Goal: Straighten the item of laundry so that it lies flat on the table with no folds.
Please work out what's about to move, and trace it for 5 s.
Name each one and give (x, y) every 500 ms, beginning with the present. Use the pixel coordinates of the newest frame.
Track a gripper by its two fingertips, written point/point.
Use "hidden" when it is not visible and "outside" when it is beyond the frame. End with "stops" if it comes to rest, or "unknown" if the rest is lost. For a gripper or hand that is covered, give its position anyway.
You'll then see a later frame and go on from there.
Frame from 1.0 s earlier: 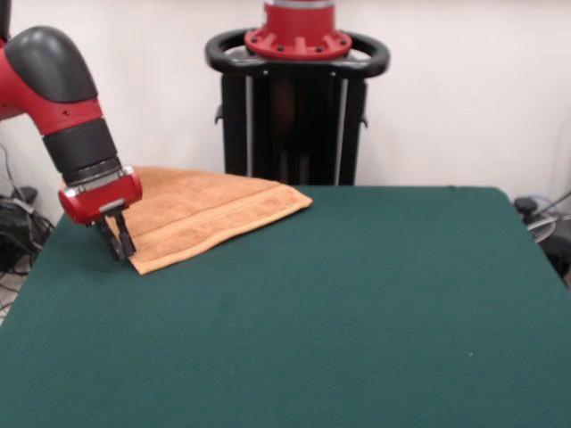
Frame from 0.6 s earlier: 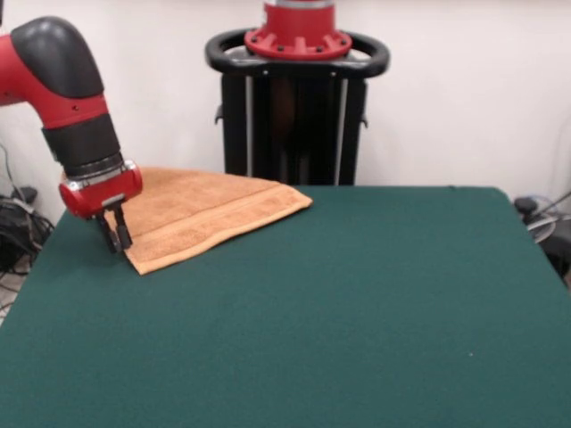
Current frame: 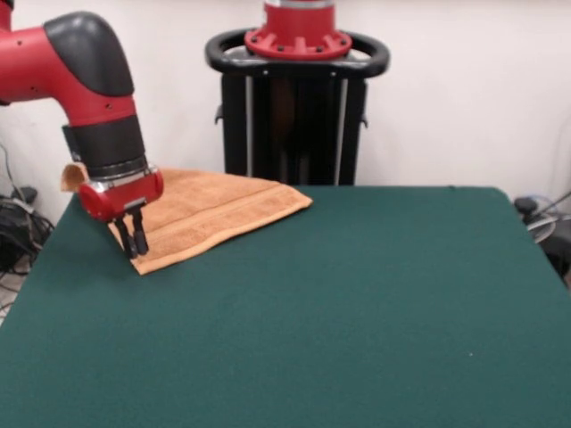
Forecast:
gripper: (147, 252)/(147, 252) (152, 251)/(152, 251) (160, 244)/(160, 244) (160, 247)/(160, 247) (160, 250)/(160, 250) stops

